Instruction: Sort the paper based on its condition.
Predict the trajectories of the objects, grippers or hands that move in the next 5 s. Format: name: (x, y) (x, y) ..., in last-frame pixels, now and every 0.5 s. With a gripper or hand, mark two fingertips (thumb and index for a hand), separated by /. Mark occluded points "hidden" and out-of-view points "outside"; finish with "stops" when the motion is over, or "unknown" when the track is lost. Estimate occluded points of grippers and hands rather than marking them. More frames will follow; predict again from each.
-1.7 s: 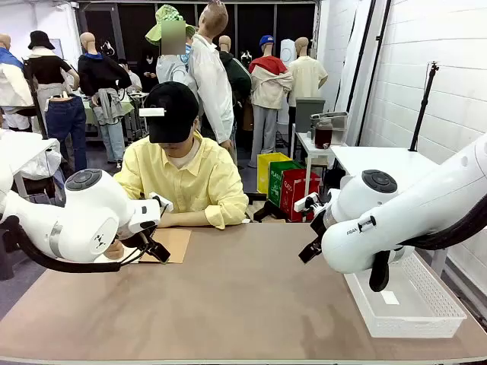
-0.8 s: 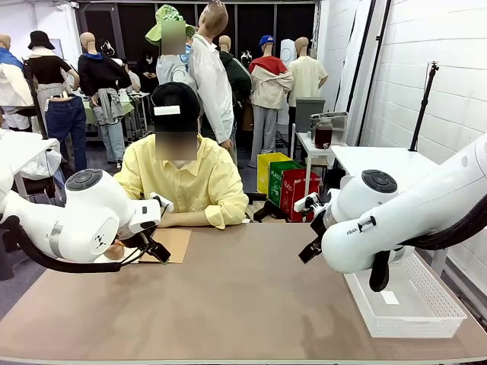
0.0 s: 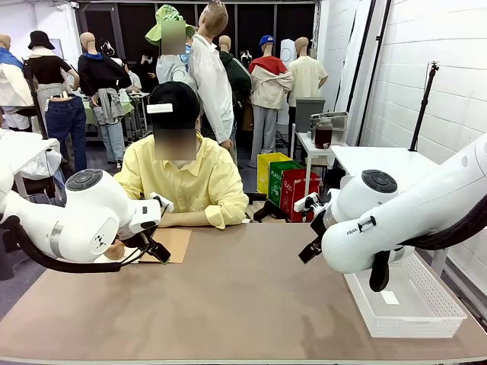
hand on the left: (123, 246)/(121, 252) (123, 244)/(122, 250) (126, 242)/(124, 248) (130, 243)/(128, 249) (133, 246)/(130, 252) (133, 247)/(130, 253) stops
hand on the right: (151, 220)/(145, 224) (150, 219)/(145, 224) (148, 219)/(147, 224) (143, 223)/(143, 233) (139, 228)/(135, 245) (143, 227)/(134, 246) stops
robot's left gripper: (168, 262)/(147, 249) (166, 248)/(145, 235) (158, 227)/(136, 214) (150, 209)/(128, 195) (149, 203)/(126, 189) (144, 206)/(121, 192) stops
robot's right gripper: (324, 247)/(303, 261) (320, 239)/(299, 253) (328, 217)/(307, 230) (332, 193)/(311, 207) (331, 190)/(310, 204) (322, 182)/(303, 196) (318, 180)/(299, 194) stops

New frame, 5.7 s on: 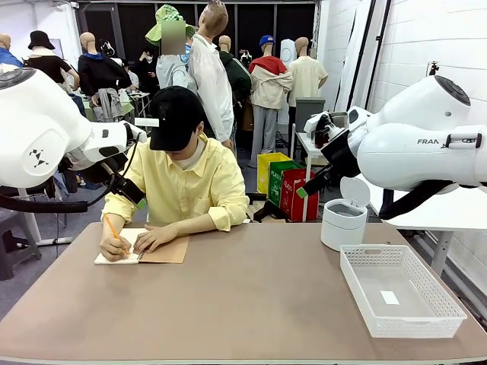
orange pencil: (116, 236) (113, 236) (113, 235) (112, 234) (111, 234) (110, 234) (108, 235) (107, 236) (106, 235) stops
hand on the left: (129, 248)/(125, 255) (128, 249)/(124, 255) (127, 248)/(124, 254) (127, 248)/(123, 254) (126, 248)/(123, 254) (124, 247)/(121, 253) (122, 246)/(119, 254) (121, 246)/(118, 254) stops

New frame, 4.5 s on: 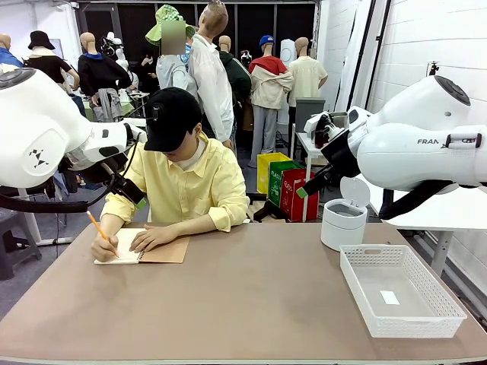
hand on the left: (117, 245)/(115, 252) (117, 245)/(115, 252) (116, 246)/(114, 253) (116, 245)/(113, 253) (115, 245)/(111, 253) (113, 245)/(110, 253) (112, 245)/(110, 253) (113, 245)/(111, 253) (114, 245)/(112, 253) (112, 245)/(109, 253) (107, 246)/(104, 253)

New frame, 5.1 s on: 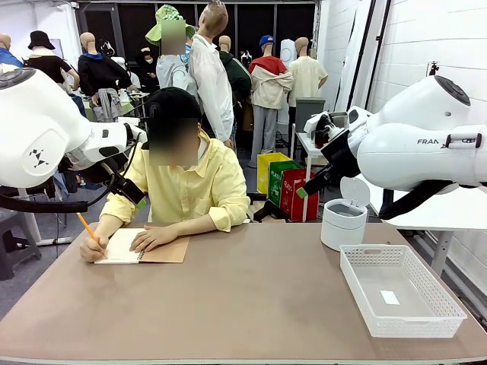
orange pencil: (92, 236) (92, 236) (93, 235) (92, 235) (92, 235) (91, 235) (91, 236) (91, 236) (90, 236) (92, 233) (111, 230)
hand on the left: (107, 246)/(103, 253) (107, 246)/(103, 253) (107, 245)/(103, 252) (106, 245)/(102, 253) (105, 246)/(101, 253) (103, 246)/(100, 253) (104, 246)/(100, 253) (103, 246)/(99, 254) (102, 246)/(97, 254) (100, 244)/(94, 250) (105, 239)/(96, 242)

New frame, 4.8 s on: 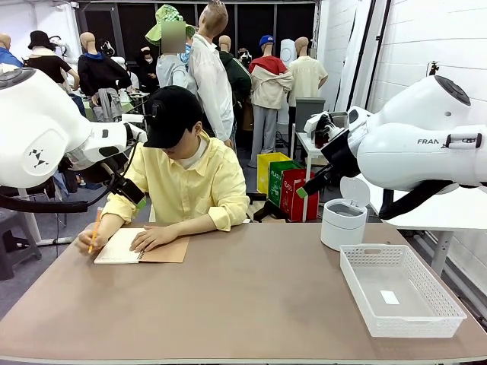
orange pencil: (95, 230) (136, 229) (176, 233) (207, 243) stops
hand on the left: (98, 241)/(91, 246) (116, 235)/(105, 236) (129, 239)/(118, 241) (134, 252)/(126, 260) (132, 252)/(126, 257) (131, 251)/(123, 259) (124, 233)/(118, 240) (118, 214)/(112, 222) (128, 237)/(120, 244) (135, 249)/(128, 255) (139, 249)/(134, 255)
hand on the right: (145, 226)/(130, 247) (153, 226)/(149, 238) (174, 230)/(177, 235) (203, 234)/(209, 238) (197, 228)/(205, 232) (147, 227)/(144, 236) (148, 227)/(146, 235) (150, 226)/(148, 233) (150, 223)/(148, 231) (150, 222)/(147, 230) (151, 231)/(146, 243)

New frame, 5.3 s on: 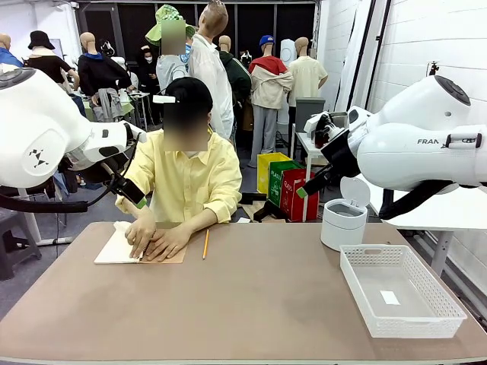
white sheet of notebook paper: (129, 236) (141, 225) (154, 212) (167, 202) (160, 207) (157, 206) (156, 203) (159, 203) (162, 203) (166, 202) (169, 200)
hand on the left: (142, 251)/(136, 256) (163, 229)/(157, 235) (182, 206)/(176, 212) (184, 188)/(181, 194) (166, 194)/(164, 201) (161, 192)/(158, 199) (157, 185)/(155, 192) (161, 190)/(164, 199) (166, 195)/(172, 205) (168, 197)/(177, 207) (169, 194)/(177, 202)
hand on the right: (153, 238)/(146, 255) (154, 240)/(147, 255) (154, 241)/(147, 255) (154, 241)/(147, 255) (154, 241)/(147, 255) (157, 235)/(150, 247) (164, 205)/(157, 211) (166, 202)/(157, 206) (167, 198)/(158, 202) (168, 194)/(159, 196) (170, 188)/(162, 187)

